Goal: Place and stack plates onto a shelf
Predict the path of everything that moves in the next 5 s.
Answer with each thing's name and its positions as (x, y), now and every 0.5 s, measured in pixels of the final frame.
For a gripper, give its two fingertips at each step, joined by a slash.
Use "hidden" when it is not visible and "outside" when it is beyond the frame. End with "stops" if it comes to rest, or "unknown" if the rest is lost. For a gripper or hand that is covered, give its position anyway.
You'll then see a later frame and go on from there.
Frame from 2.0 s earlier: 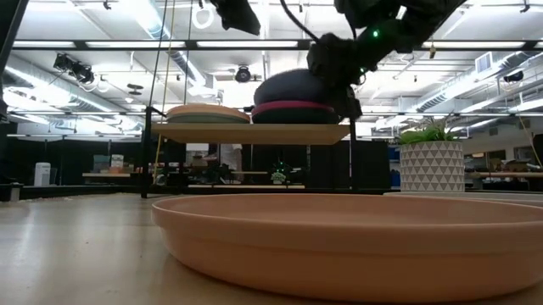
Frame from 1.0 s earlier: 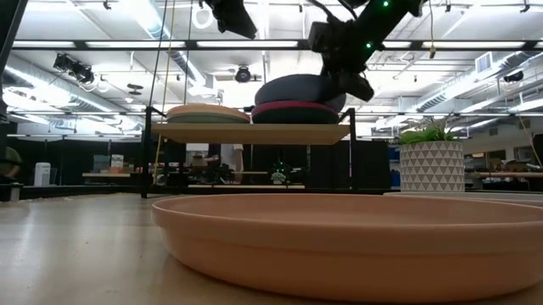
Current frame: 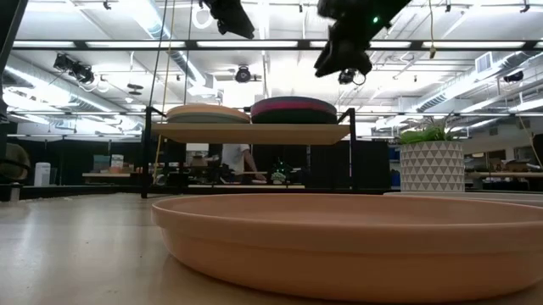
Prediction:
salmon pink plate: (361, 242) (361, 242) (361, 242) (361, 242) (361, 242) (361, 242) (367, 243) (374, 245) (305, 231) (242, 157) (223, 104)
robot's left gripper: (252, 37)/(252, 31) (272, 29)/(271, 23) (264, 38)/(251, 30) (225, 101)/(203, 99) (205, 122)/(174, 129) (215, 163)/(182, 179) (197, 171)/(155, 191) (200, 206)/(155, 228) (157, 229)/(149, 232) (134, 138)/(132, 138) (190, 36)/(190, 36)
robot's right gripper: (317, 76)/(316, 69) (342, 41)/(341, 40) (351, 37)/(351, 40) (366, 67)/(364, 69) (364, 63)/(363, 65) (362, 62)/(361, 64) (366, 77)/(366, 77) (360, 71)/(360, 71) (353, 65)/(353, 66) (351, 69)/(352, 69) (360, 74)/(360, 74)

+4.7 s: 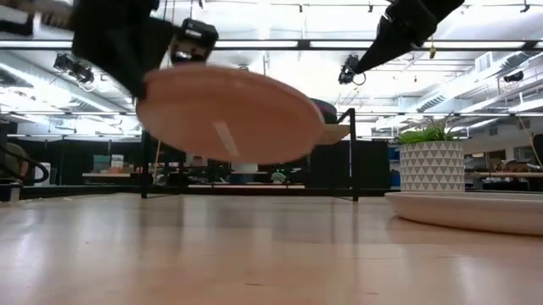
salmon pink plate: (230, 114) (218, 97) (208, 94) (209, 108) (210, 111) stops
beige plate: (490, 212) (490, 212) (490, 212) (490, 212) (490, 212) (490, 212) (490, 212) (490, 212) (490, 212) (490, 211) (475, 206)
robot's left gripper: (146, 97)/(145, 97) (207, 47)/(207, 47) (205, 82)/(205, 82) (210, 102)/(209, 102) (215, 84)/(213, 82) (213, 111)/(212, 110) (221, 85)/(219, 83) (256, 65)/(244, 62) (249, 84)/(234, 81) (251, 85)/(236, 82) (240, 79)/(219, 78)
robot's right gripper: (355, 72)/(356, 72) (360, 71)/(360, 72) (359, 70)/(360, 71) (359, 69)/(359, 71) (359, 69)/(359, 71) (361, 75)/(361, 76) (362, 76)/(361, 78) (406, 103)/(402, 107) (462, 179)/(453, 178) (461, 200)/(454, 198) (444, 195)/(444, 195)

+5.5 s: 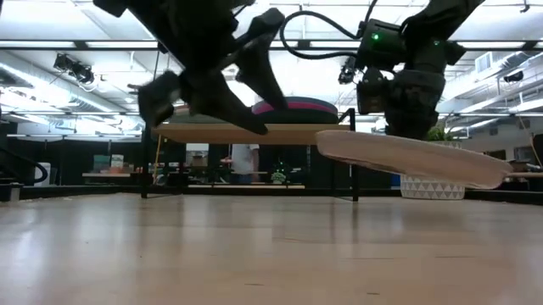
beige plate: (414, 158) (402, 144) (396, 132) (385, 124) (326, 62) (257, 51) (226, 80) (213, 95) (209, 106) (209, 110) (208, 110)
robot's left gripper: (283, 111)/(263, 130) (331, 105)/(306, 143) (338, 114)/(326, 136) (327, 133)/(322, 141) (280, 82)/(276, 88) (227, 51)/(225, 54) (203, 84)/(201, 87) (199, 91)/(197, 96) (208, 77)/(204, 80) (198, 104)/(199, 107) (193, 101)/(193, 103)
robot's right gripper: (395, 168)/(395, 168) (384, 161)/(384, 162) (376, 155)/(376, 156) (374, 143)/(373, 150) (379, 74)/(379, 81) (382, 65)/(382, 71) (379, 75)/(379, 81) (379, 75)/(379, 81) (379, 75)/(378, 80) (378, 74)/(377, 79) (392, 77)/(391, 84)

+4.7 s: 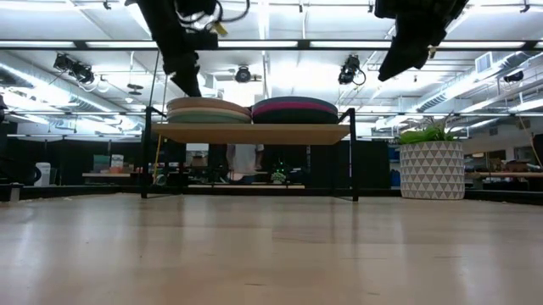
red plate: hidden hidden hidden hidden hidden hidden (417, 61) (337, 58) (311, 74) (302, 94) (297, 106)
robot's left gripper: (200, 101)/(201, 104) (192, 107)/(192, 109) (220, 60)/(213, 53) (218, 63)/(205, 58) (215, 68)/(202, 64) (215, 68)/(202, 63) (208, 63)/(196, 61) (217, 56)/(206, 54) (215, 58)/(205, 55) (208, 63)/(199, 59) (210, 62)/(200, 58)
robot's right gripper: (380, 74)/(380, 80) (392, 76)/(390, 82) (463, 120)/(454, 128) outside outside outside (447, 91)/(446, 92) (350, 72)/(350, 73) (317, 82)/(317, 82) (321, 104)/(322, 105) (327, 109)/(329, 112)

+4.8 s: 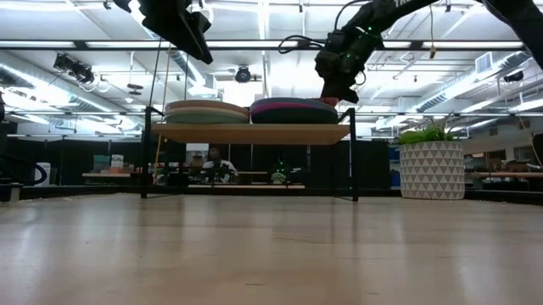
robot's left gripper: (210, 62)/(201, 58) (210, 61)/(200, 57) (199, 85)/(188, 82) (182, 109)/(170, 107) (172, 107)/(164, 106) (161, 105)/(155, 103) (158, 110)/(155, 109) (159, 109)/(156, 107) (156, 102)/(155, 101) (149, 88)/(147, 86) (149, 82)/(147, 79)
robot's right gripper: (319, 103)/(322, 106) (334, 99)/(337, 101) (338, 62)/(339, 66) (353, 61)/(353, 66) (360, 72)/(360, 77) (374, 101)/(374, 106) (383, 112)/(383, 116) (381, 104)/(381, 106) (394, 55)/(391, 63) (401, 71)/(400, 78) (405, 125)/(407, 130)

